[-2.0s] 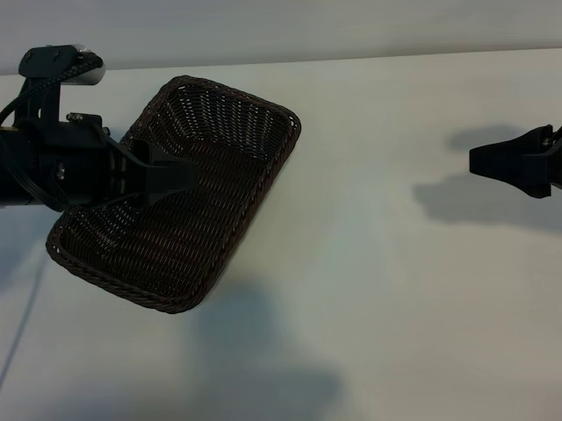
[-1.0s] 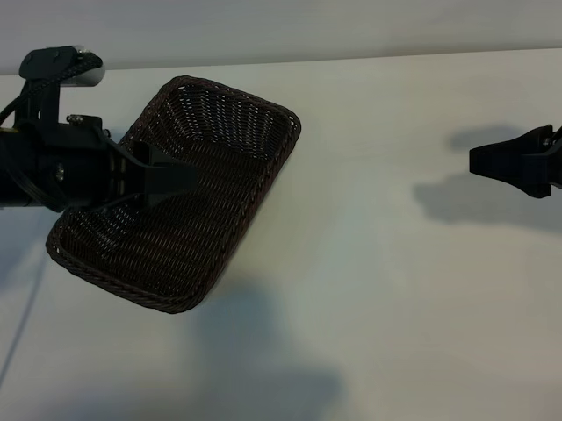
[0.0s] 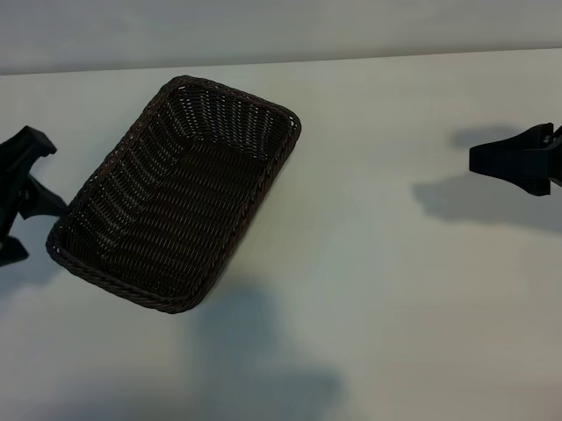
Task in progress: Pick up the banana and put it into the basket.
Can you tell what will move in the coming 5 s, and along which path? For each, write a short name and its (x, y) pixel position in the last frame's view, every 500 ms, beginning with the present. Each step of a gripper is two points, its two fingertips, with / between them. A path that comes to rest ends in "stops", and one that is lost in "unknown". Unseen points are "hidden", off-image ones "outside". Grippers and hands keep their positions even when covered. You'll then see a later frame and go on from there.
dark brown wicker basket: (175, 195) (175, 195) (175, 195) (175, 195) (175, 195) (175, 195) (175, 195) (178, 192) (186, 185) (199, 190) (220, 147)
robot's left gripper: (20, 244)/(59, 205) (43, 280)/(83, 241) (43, 283)/(79, 241) (51, 306)/(83, 263) (75, 301)/(107, 261) (91, 293)/(120, 255) (101, 291)/(129, 255) (109, 290)/(127, 267) (116, 278)/(125, 267) (111, 269)/(121, 258) (102, 191)/(113, 183)

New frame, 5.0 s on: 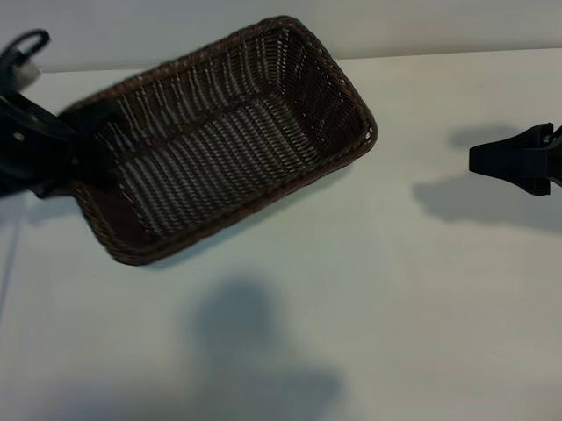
dark brown wicker basket: (222, 143) (227, 140) (272, 181) (299, 194) (301, 197) (304, 199) stops
robot's left gripper: (97, 186)/(109, 179) (97, 156)/(109, 151) (158, 186)/(169, 184) (190, 190)/(200, 188) (193, 200)/(204, 198) (195, 195)/(205, 193) (187, 203)/(217, 198) (148, 185)/(183, 181) (81, 138)/(120, 137) (8, 119)/(51, 126) outside/(31, 95)

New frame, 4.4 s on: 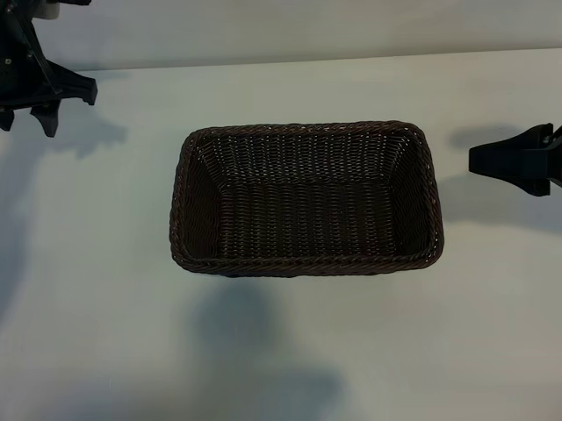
robot's left gripper: (9, 120)/(52, 126) outside/(42, 95) outside outside outside outside outside stops
robot's right gripper: (476, 160)/(505, 157) (476, 161)/(505, 158) (476, 161)/(505, 158) (476, 161)/(505, 158) (476, 161)/(505, 158) (476, 161)/(505, 158) (476, 161)/(505, 158) (479, 147)/(508, 145) (545, 155)/outside outside outside

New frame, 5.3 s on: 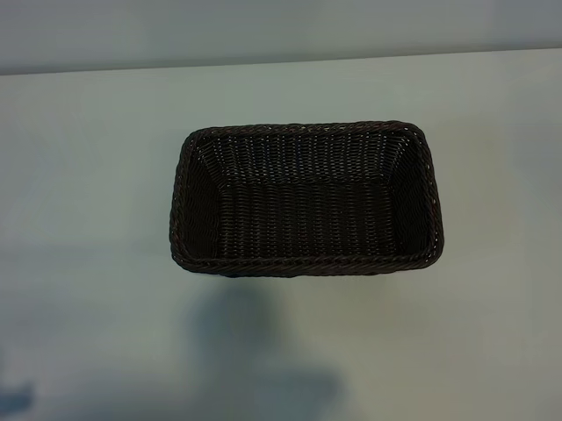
yellow banana: hidden hidden hidden hidden hidden hidden (559, 132) (464, 125) (369, 132) (315, 144) (309, 167)
robot's right gripper: outside outside outside outside outside outside outside (469, 130)/(500, 124) (361, 138)/(382, 119) (325, 147)/(332, 119) (318, 174)/(325, 148)

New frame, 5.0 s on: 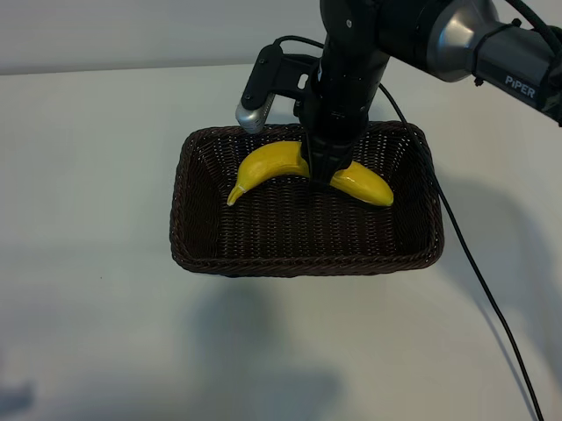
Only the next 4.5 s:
yellow banana: (308, 169) (313, 188) (317, 199) stops
robot's right gripper: (318, 174)/(325, 149) (318, 178)/(327, 148) (333, 189)/(351, 153) (351, 133)/(382, 112) (441, 88)/(481, 82) (554, 72)/outside outside outside outside outside

